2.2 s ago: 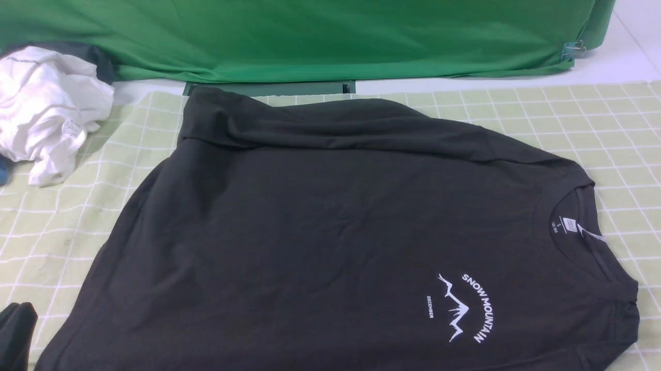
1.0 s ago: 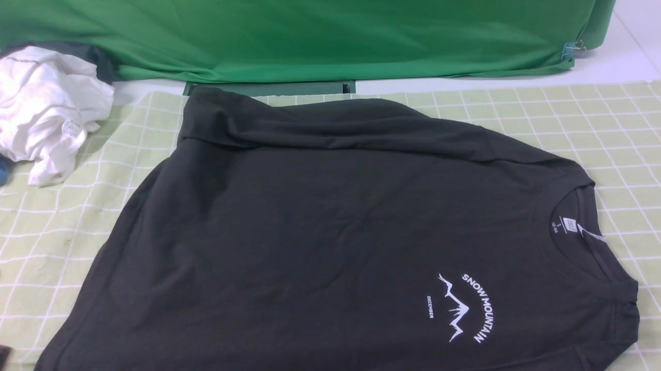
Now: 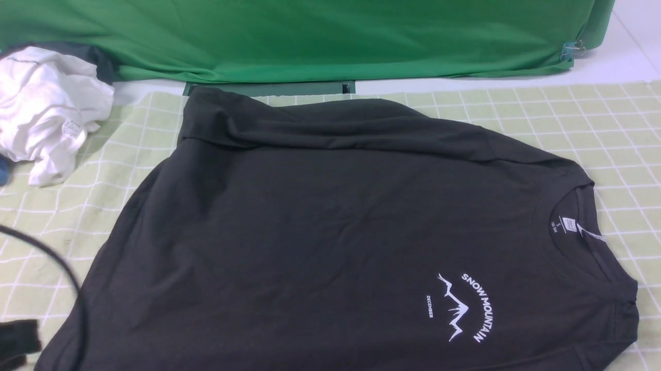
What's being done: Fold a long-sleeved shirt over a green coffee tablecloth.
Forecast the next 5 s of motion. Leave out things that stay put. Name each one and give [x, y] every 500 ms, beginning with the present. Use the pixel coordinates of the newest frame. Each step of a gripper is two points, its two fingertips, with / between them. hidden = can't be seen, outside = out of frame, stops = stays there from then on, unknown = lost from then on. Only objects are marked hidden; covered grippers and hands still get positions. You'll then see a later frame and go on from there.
black long-sleeved shirt: [341, 253] [341, 253] [341, 253] [341, 253] [337, 250] [329, 246] [325, 242] stops
robot's left gripper: [8, 352]/[10, 351] outside outside outside [117, 349]/[118, 350] [113, 184]/[114, 185] [123, 188]/[125, 189] [136, 184]/[145, 189] [104, 116]/[144, 127] [149, 119]/[178, 123] [180, 136]/[209, 139]
robot's right gripper: outside [617, 242]/[618, 242] [583, 209]/[585, 209] [583, 206]/[584, 205] [582, 206]/[585, 205] [581, 198]/[584, 196] [573, 211]/[578, 209] [556, 270]/[561, 267] [552, 271]/[559, 267] [549, 272]/[557, 268] [541, 251]/[549, 248]

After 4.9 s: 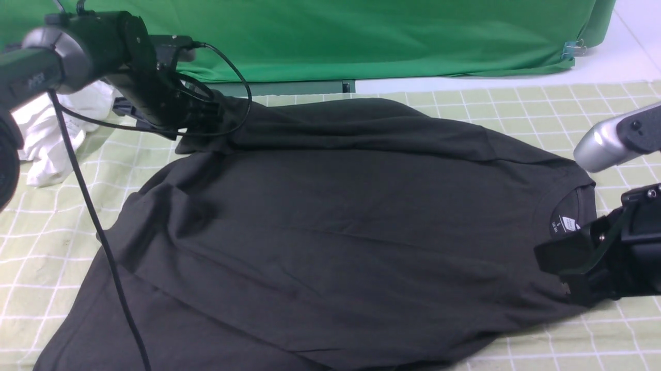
robot's left gripper: [179, 134]/[208, 137] [189, 145]/[210, 147] [172, 117]/[175, 117] [184, 103]/[187, 104] [234, 130]/[237, 131] [170, 147]/[173, 147] [140, 255]/[146, 256] [101, 232]/[149, 241] [129, 129]/[157, 128] [145, 167]/[173, 169] [153, 171]/[183, 173]
robot's right gripper: [543, 256]/[551, 252] [539, 252]/[547, 248] [539, 257]/[547, 253] [538, 258]/[547, 253] [536, 254]/[546, 249] [536, 254]/[546, 249] [535, 254]/[546, 249] [534, 255]/[546, 249] [533, 255]/[546, 249] [531, 252]/[546, 246] [530, 247]/[544, 241]

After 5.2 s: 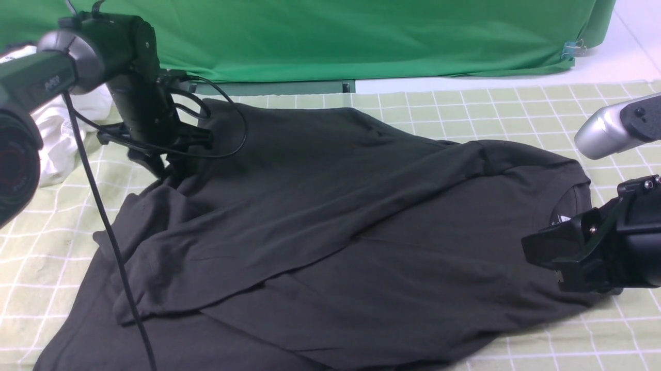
black long-sleeved shirt: [320, 243] [309, 241] [299, 240] stops
robot's left gripper: [164, 174]/[181, 175] [141, 145]/[142, 145] [139, 151]/[162, 153] [125, 112]/[138, 112] [134, 147]/[161, 142] [171, 157]/[180, 156] [150, 117]/[151, 117] [115, 129]/[116, 129] [95, 88]/[131, 88] [117, 134]/[152, 130] [153, 111]/[154, 111]
robot's right gripper: [530, 247]/[544, 241] [530, 247]/[544, 241] [530, 247]/[544, 241] [528, 239]/[543, 233] [527, 239]/[543, 232] [527, 239]/[543, 232] [527, 237]/[543, 230] [525, 229]/[541, 223] [524, 223]/[541, 218] stops

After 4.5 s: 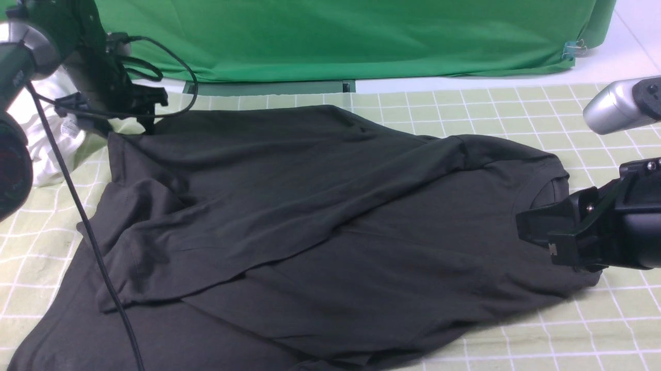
black long-sleeved shirt: [295, 238] [295, 238] [295, 238] [295, 238] [295, 238] [295, 238] [295, 238] [294, 240] [294, 242] [295, 247] [297, 252]
robot's left gripper: [117, 134]/[152, 130] [153, 111]/[154, 111] [129, 84]/[133, 84] [110, 62]/[124, 62] [56, 120]/[56, 120] [14, 349]/[32, 347] outside/[69, 363] outside [31, 363]/[33, 362] [22, 363]/[25, 363] outside
robot's right gripper: [524, 223]/[541, 218] [524, 223]/[541, 218] [524, 223]/[540, 218] [540, 225]/[550, 222] [548, 218]/[548, 218] [519, 229]/[520, 229] [481, 247]/[483, 244] [480, 256]/[484, 252] [458, 326]/[462, 312] outside/[417, 319] [405, 362]/[408, 342]

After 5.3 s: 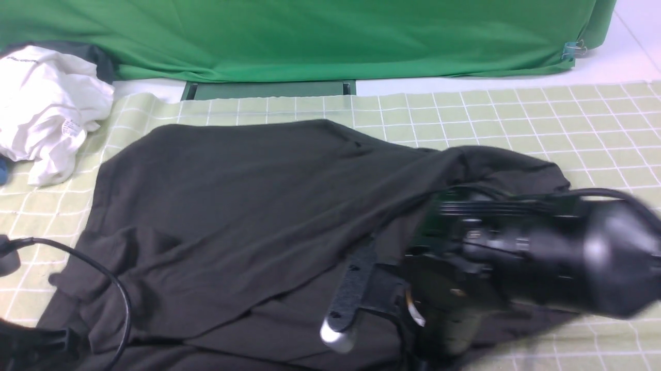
black long-sleeved shirt: [297, 256] [312, 253] [322, 221] [322, 195] [326, 194] stops
robot's left gripper: outside [25, 348]/[28, 347] [58, 184]/[60, 184] [111, 128]/[112, 128] [95, 120]/[120, 117] [187, 114]/[190, 113] [275, 178]/[275, 179] [273, 159]/[273, 159] [238, 115]/[238, 115] [235, 163]/[235, 164] [226, 141]/[227, 141]
robot's right gripper: [425, 359]/[426, 356] [443, 332]/[444, 330] [435, 204]/[436, 201] [408, 143]/[409, 141] [388, 136]/[403, 117] [452, 79]/[453, 78] [486, 74]/[487, 74] [474, 62]/[474, 61] [481, 86]/[481, 86] [486, 97]/[486, 97] [479, 98]/[479, 98]

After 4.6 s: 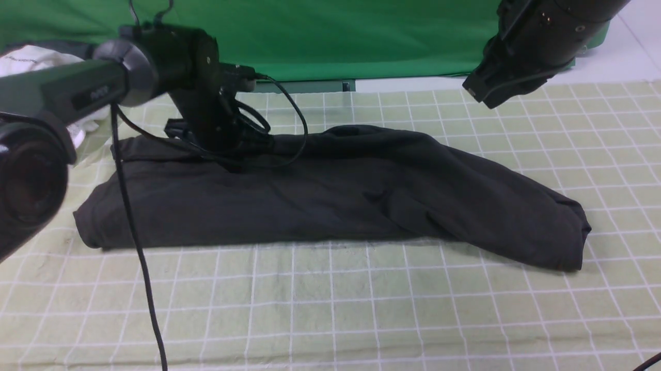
robot's left gripper: [238, 166]/[238, 167] [216, 140]/[217, 140] [196, 123]/[197, 123] [180, 146]/[181, 146] [151, 100]/[152, 100] [159, 216]/[160, 216] [164, 249]/[165, 249] [165, 247]/[166, 247] [165, 248]/[166, 248] [154, 209]/[155, 209] [104, 172]/[106, 172]
robot's right gripper: [486, 97]/[486, 97] [479, 99]/[479, 98] [478, 98]/[479, 98] [477, 99]/[479, 98] [500, 91]/[502, 89] [559, 109]/[576, 104] [543, 194]/[572, 187] [550, 213]/[554, 212] [575, 179]/[578, 178] [599, 118]/[639, 107] [581, 183]/[621, 178]

